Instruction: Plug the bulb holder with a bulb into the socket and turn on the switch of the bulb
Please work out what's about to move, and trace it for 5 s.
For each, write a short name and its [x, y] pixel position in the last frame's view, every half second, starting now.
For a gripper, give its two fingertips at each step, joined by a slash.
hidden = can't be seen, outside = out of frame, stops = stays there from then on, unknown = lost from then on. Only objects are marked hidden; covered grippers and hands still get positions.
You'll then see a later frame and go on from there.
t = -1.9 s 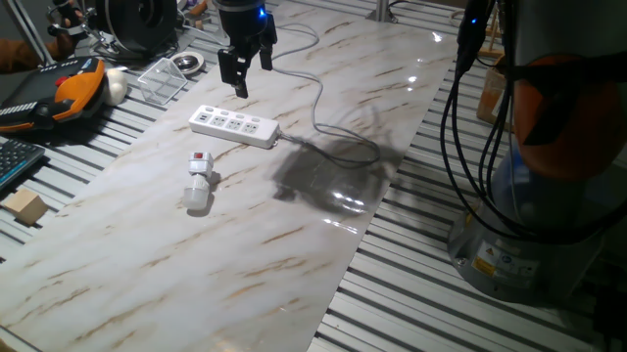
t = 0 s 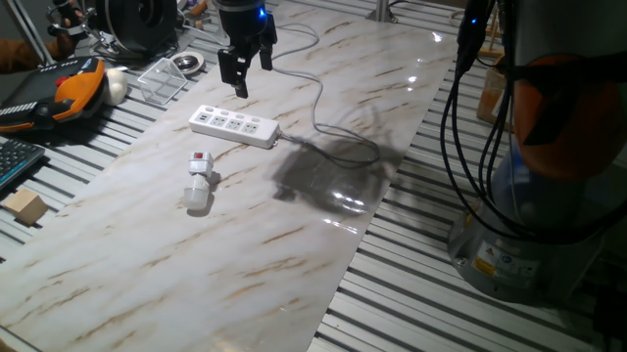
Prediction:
gripper: [243, 93]/[267, 69] [243, 93]/[267, 69] [243, 93]/[267, 69] [248, 93]/[263, 76] [256, 91]/[260, 82] [258, 86]/[258, 86] [258, 87]/[258, 87] [258, 87]/[258, 87] [251, 91]/[251, 91] [218, 111]/[218, 111] [204, 127]/[208, 126]

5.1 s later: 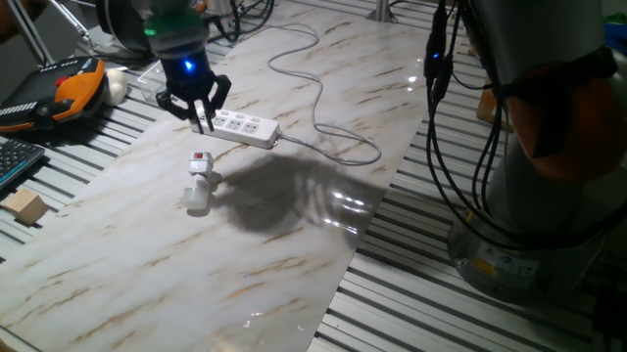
gripper: [202, 129]/[208, 127] [200, 131]/[209, 130] [199, 130]/[210, 130] [174, 144]/[198, 146] [171, 148]/[202, 155] [175, 152]/[202, 163] [173, 158]/[201, 166] [175, 158]/[205, 165] [180, 158]/[210, 164] [186, 159]/[207, 163] [188, 159]/[208, 160]

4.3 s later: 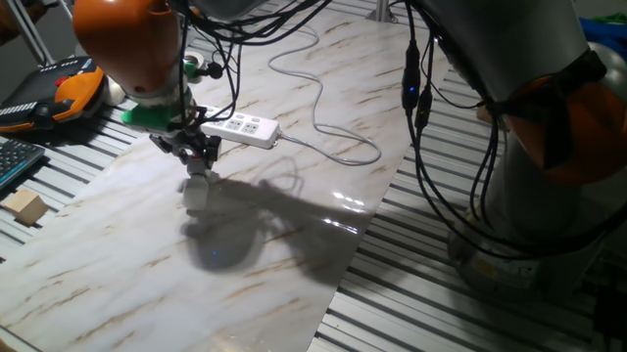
white bulb holder with bulb: [197, 181] [198, 176] [199, 172] [205, 148] [218, 138] [218, 138] [219, 139] [219, 129] stops
gripper: [186, 159]/[207, 163] [188, 160]/[207, 162] [192, 146]/[211, 149] [203, 126]/[221, 130] [214, 120]/[232, 125] [213, 122]/[231, 126] [214, 122]/[232, 124] [217, 106]/[234, 110] stops

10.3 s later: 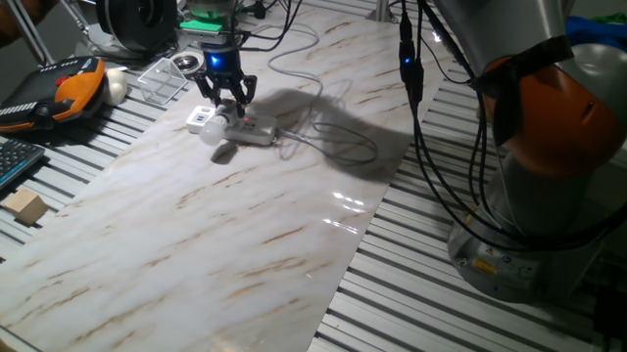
gripper: [221, 113]/[240, 115] [223, 113]/[242, 115] [222, 116]/[241, 119] [223, 117]/[240, 119] [223, 117]/[240, 120] [216, 113]/[242, 117] [218, 104]/[246, 106] [228, 102]/[242, 102] [226, 99]/[247, 99] [225, 97]/[254, 96] [227, 99]/[256, 98]

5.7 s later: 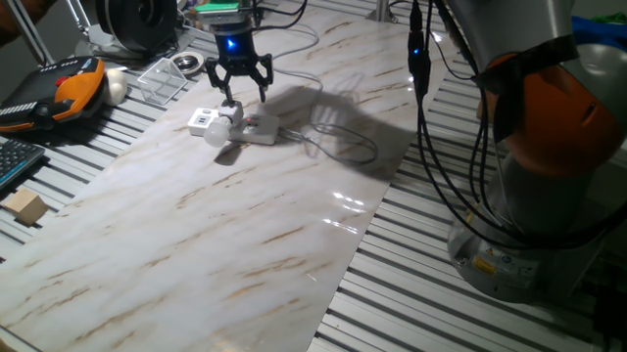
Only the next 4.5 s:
gripper: [231, 101]/[261, 100] [233, 103]/[263, 102] [234, 104]/[261, 103] [233, 102]/[254, 101] [230, 101]/[250, 100] [231, 105]/[235, 105] [230, 118]/[230, 118] [230, 122]/[230, 122] stops

